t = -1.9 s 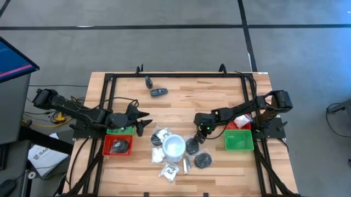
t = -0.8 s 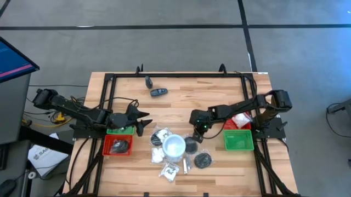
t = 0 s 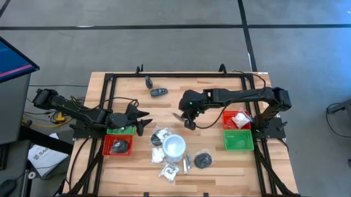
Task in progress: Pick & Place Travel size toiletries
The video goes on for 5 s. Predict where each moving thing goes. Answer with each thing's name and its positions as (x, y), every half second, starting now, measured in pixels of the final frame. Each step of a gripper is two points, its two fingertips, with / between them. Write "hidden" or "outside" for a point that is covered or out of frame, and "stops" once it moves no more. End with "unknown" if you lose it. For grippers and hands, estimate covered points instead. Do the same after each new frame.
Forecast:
black round pad in clear bag: (180, 118) (172, 113) (168, 109) (166, 107) (166, 107) (166, 108) (165, 110) (165, 111) (165, 112) (164, 115) (155, 121)
robot's left gripper: (150, 113)/(153, 119) (151, 111)/(154, 118) (153, 107)/(155, 115) (154, 101)/(156, 108) (160, 100)/(161, 108) (165, 107)/(163, 116) (165, 110)/(164, 115) (165, 112)/(165, 113) (165, 112)/(165, 113) (165, 116)/(165, 117) (155, 122)/(155, 123)
robot's right gripper: (181, 117)/(181, 117) (175, 111)/(175, 111) (171, 106)/(171, 106) (170, 106)/(170, 106) (170, 105)/(170, 105) (171, 106)/(171, 106) (171, 106)/(171, 106) (173, 105)/(173, 105) (175, 106)/(175, 104) (181, 110)/(180, 104) (182, 105)/(182, 100)

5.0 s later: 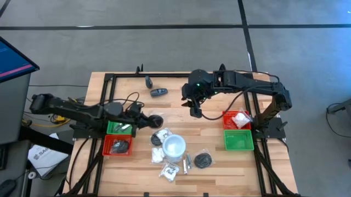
black round pad in clear bag: (155, 121) (148, 132) (140, 140) (132, 143) (124, 143) (118, 145) stops
robot's left gripper: (155, 122)/(155, 123) (147, 133)/(147, 134) (139, 141)/(139, 142) (131, 144)/(131, 144) (123, 143)/(123, 144) (116, 146)/(116, 147) (115, 147)/(116, 148) (118, 144)/(119, 145) (118, 140)/(121, 144) (120, 136)/(123, 140) (136, 132)/(138, 137)

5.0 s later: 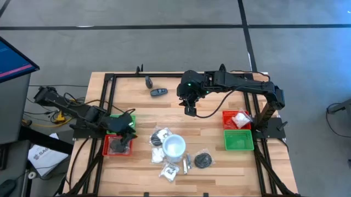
bag of white cotton: (158, 155) (158, 155) (158, 155) (158, 155) (158, 155) (158, 155) (158, 155) (155, 148) (154, 137) (157, 123) (159, 112)
robot's left gripper: (136, 132)/(138, 137) (146, 136)/(147, 142) (154, 140)/(154, 146) (158, 144)/(158, 150) (158, 144)/(158, 151) (158, 148)/(158, 149) (158, 149)/(158, 149) (155, 145)/(155, 145) (152, 133)/(152, 133) (151, 118)/(151, 118) (152, 105)/(152, 105)

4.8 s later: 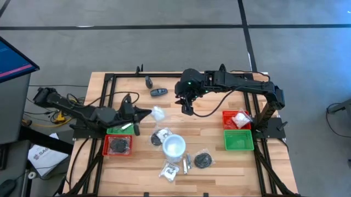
bag of white cotton: (158, 114) (162, 109) (166, 105) (166, 104) (166, 103) (166, 103) (166, 103) (166, 103) (166, 102) (167, 102) (170, 101)
robot's left gripper: (152, 110)/(152, 110) (156, 102)/(156, 102) (160, 101)/(160, 101) (160, 99)/(160, 99) stops
robot's right gripper: (175, 103)/(175, 98) (172, 101)/(172, 96) (171, 101)/(172, 96) (171, 101)/(171, 96) (172, 105)/(172, 101) (172, 105)/(172, 101) (172, 105)/(173, 101) (170, 108)/(171, 104) (171, 106)/(171, 103) (171, 105)/(171, 105) (173, 105)/(173, 105)

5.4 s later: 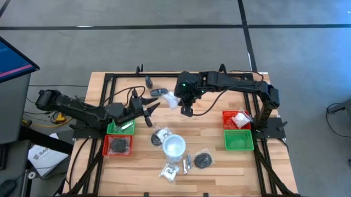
bag of white cotton: (172, 100) (183, 99) (194, 98) (201, 100) (205, 108) (225, 112) (235, 116) (238, 117) stops
robot's right gripper: (179, 105)/(179, 105) (191, 103)/(191, 103) (201, 102)/(201, 102) (205, 104)/(205, 104) (210, 114)/(210, 114) (226, 118)/(226, 118) (236, 122)/(236, 122) (241, 122)/(241, 122) (238, 124)/(238, 124) stops

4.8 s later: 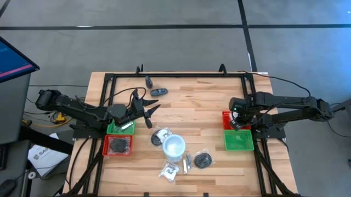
robot's left gripper: (159, 100)/(161, 104) (159, 100)/(161, 104) (159, 100)/(161, 104) (159, 100)/(161, 104) (161, 108)/(162, 112) (160, 123)/(160, 127) (158, 129)/(158, 133) (157, 130)/(157, 136) (156, 132)/(157, 138) (157, 131)/(157, 137) (157, 133)/(157, 134)
robot's right gripper: (238, 125)/(238, 125) (236, 125)/(238, 124) (237, 122)/(239, 121) (236, 121)/(238, 119) (224, 114)/(225, 112) (216, 112)/(217, 110) (212, 115)/(213, 113) (210, 115)/(211, 113) stops

